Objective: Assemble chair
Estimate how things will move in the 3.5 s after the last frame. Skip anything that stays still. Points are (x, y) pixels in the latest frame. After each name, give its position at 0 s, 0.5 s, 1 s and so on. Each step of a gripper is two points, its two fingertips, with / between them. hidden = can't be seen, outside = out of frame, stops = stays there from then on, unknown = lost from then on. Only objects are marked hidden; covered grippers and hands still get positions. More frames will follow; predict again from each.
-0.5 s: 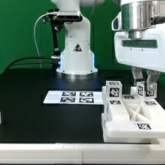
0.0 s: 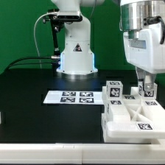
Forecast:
white chair assembly: (135, 115) (135, 115) (135, 115) (135, 115) (135, 115) (136, 115) (133, 114) (130, 114)
gripper: (144, 87)/(148, 89) (137, 86)/(158, 91) (131, 88)/(162, 91) (138, 90)/(158, 91) (142, 90)/(155, 92) (144, 89)/(154, 92) (145, 90)/(150, 93) (149, 90)/(149, 93)

